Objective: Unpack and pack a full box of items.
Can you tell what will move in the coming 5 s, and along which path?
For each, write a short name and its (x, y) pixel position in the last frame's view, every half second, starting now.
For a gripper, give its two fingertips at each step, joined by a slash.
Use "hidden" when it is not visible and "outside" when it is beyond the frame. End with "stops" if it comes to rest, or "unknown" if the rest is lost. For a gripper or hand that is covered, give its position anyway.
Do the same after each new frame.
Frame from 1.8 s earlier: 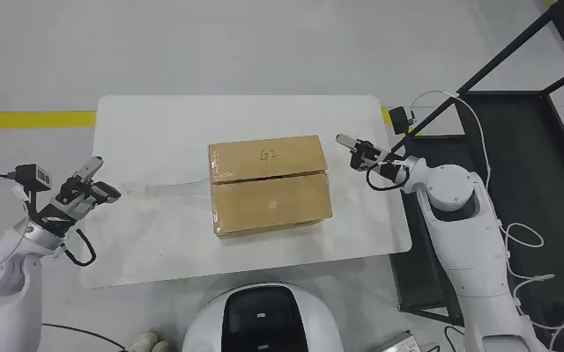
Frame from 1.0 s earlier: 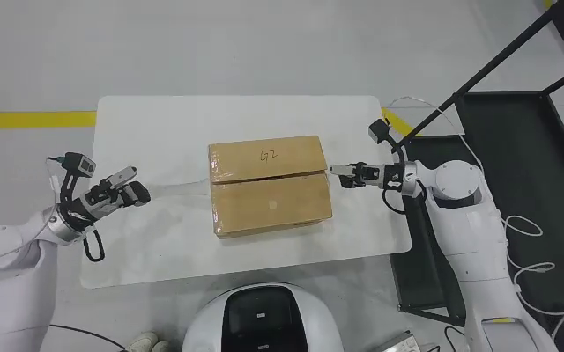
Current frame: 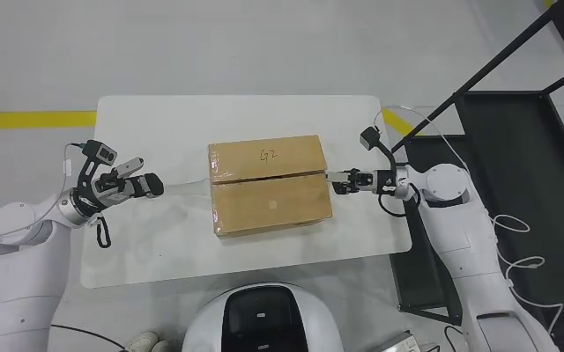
robot's left gripper: (165, 180)/(138, 160) (165, 180)/(138, 160) (165, 180)/(138, 160) (165, 180)/(138, 160) (165, 180)/(138, 160) (165, 180)/(138, 160) (168, 180)/(144, 160) (194, 194)/(176, 170) (218, 193)/(205, 165) (222, 169)/(203, 137) (230, 138)/(205, 94)
robot's right gripper: (328, 176)/(332, 182) (324, 175)/(328, 182) (319, 179)/(317, 189) (330, 186)/(319, 196) (325, 236)/(319, 235) (312, 255)/(313, 249) (309, 253)/(312, 247) (329, 237)/(321, 238) (370, 201)/(344, 214) (372, 199)/(346, 212) (366, 198)/(343, 210)

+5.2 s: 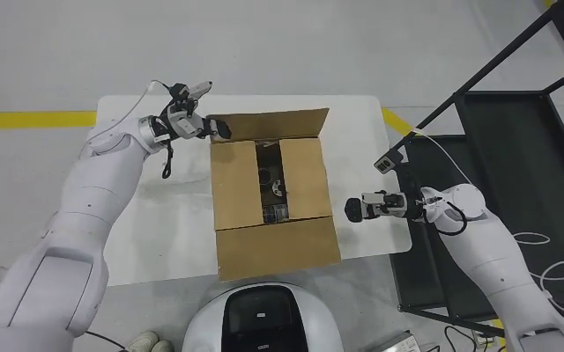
robot's left gripper: (234, 128)/(208, 81) (225, 116)/(210, 71) (216, 130)/(220, 91) (198, 103)/(193, 70) (195, 148)/(182, 126) (183, 176)/(166, 169) (185, 173)/(174, 167) (177, 154)/(165, 144) (157, 128)/(124, 120) (143, 133)/(98, 122) (159, 146)/(125, 131)
robot's right gripper: (366, 197)/(343, 210) (363, 198)/(343, 210) (358, 201)/(340, 212) (342, 194)/(332, 199) (286, 194)/(299, 201) (276, 190)/(291, 204) (272, 191)/(287, 206) (243, 199)/(263, 212) (212, 210)/(224, 216) (160, 225)/(192, 219) (179, 207)/(206, 209)

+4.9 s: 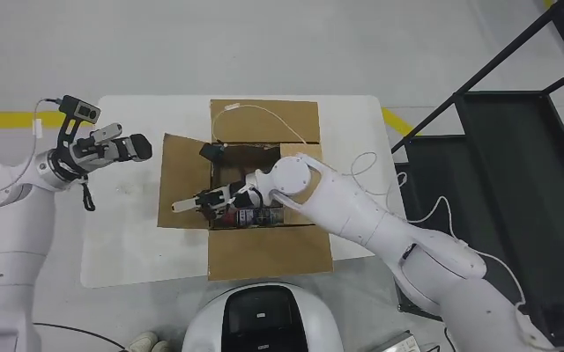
cardboard box: (267, 187) (267, 187) (267, 187) (274, 188) stops
spray can with red cap: (257, 217) (257, 217) (257, 217) (264, 220) (269, 221) stops
robot's left gripper: (153, 143)/(116, 127) (173, 148)/(136, 143) (186, 162)/(180, 156) (202, 179)/(206, 172) (216, 184)/(220, 181) (228, 156)/(228, 155) (269, 159)/(282, 152) (269, 160)/(283, 153) (294, 161)/(314, 148) (290, 163)/(312, 152) (314, 153)/(321, 139)
robot's right gripper: (173, 207)/(202, 209) (210, 206)/(231, 207) (300, 174)/(300, 189) (314, 171)/(312, 188) (313, 175)/(312, 190) (330, 180)/(326, 195) (355, 175)/(341, 195) (355, 175)/(341, 195) (359, 176)/(344, 200) (346, 188)/(335, 210) (335, 220)/(326, 239)

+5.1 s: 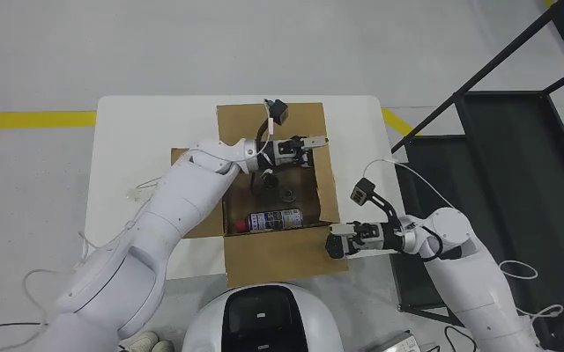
cardboard box: (279, 189) (279, 188) (281, 186) (281, 186) (279, 186) (273, 186) (265, 185) (256, 184) stops
metal tube: (271, 183) (271, 182) (271, 181) (271, 180) (271, 181) (266, 181) (259, 180) (252, 180) stops
round metal flange: (287, 194) (288, 192) (289, 188) (289, 187) (288, 188) (284, 188) (277, 189) (270, 189) (267, 189) (267, 189) hidden
spray can with red cap: (269, 221) (271, 219) (276, 217) (277, 216) (275, 217) (268, 217) (259, 216) (250, 216) stops
robot's left gripper: (319, 154)/(326, 140) (330, 162)/(335, 144) (315, 154)/(319, 139) (274, 156)/(271, 155) (222, 139)/(214, 137) (193, 128)/(181, 121) (190, 138)/(170, 132) (175, 157)/(154, 152) (165, 165)/(146, 157) stops
robot's right gripper: (333, 227)/(325, 247) (333, 208)/(320, 224) (367, 178)/(350, 192) (357, 156)/(361, 170) (337, 170)/(352, 184) (311, 188)/(325, 201) (304, 175)/(318, 186) (269, 185)/(298, 173) (250, 191)/(285, 172) (244, 193)/(281, 171) (226, 190)/(265, 165)

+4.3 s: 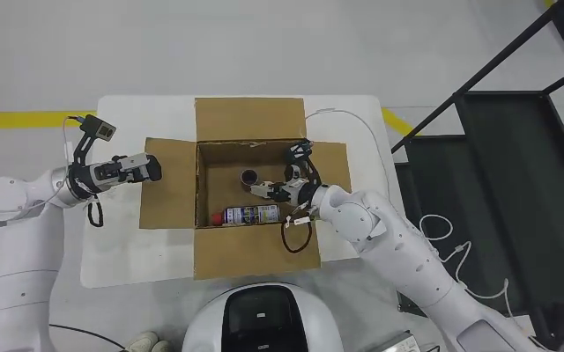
metal tube: (249, 180) (249, 180) (249, 180) (249, 179) (246, 179) (263, 179) (273, 179) (309, 172) (352, 163) (368, 160) (367, 162)
robot's right gripper: (249, 191)/(285, 172) (228, 193)/(267, 166) (224, 190)/(263, 166) (229, 187)/(258, 170) (233, 177)/(245, 169) (253, 179)/(265, 170) (265, 178)/(277, 168) (269, 178)/(281, 168) (356, 155)/(369, 149) (363, 159)/(374, 156) (362, 156)/(374, 154)

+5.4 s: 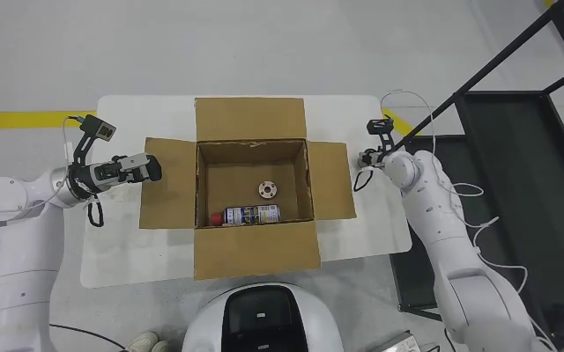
robot's right gripper: (359, 154)/(370, 153) (353, 147)/(389, 148) (320, 143)/(366, 125) (258, 182)/(300, 157) (256, 182)/(297, 158) (256, 182)/(297, 158) (256, 182)/(297, 158) (254, 185)/(295, 162) (243, 194)/(286, 179) (244, 192)/(287, 178) (240, 195)/(281, 183)

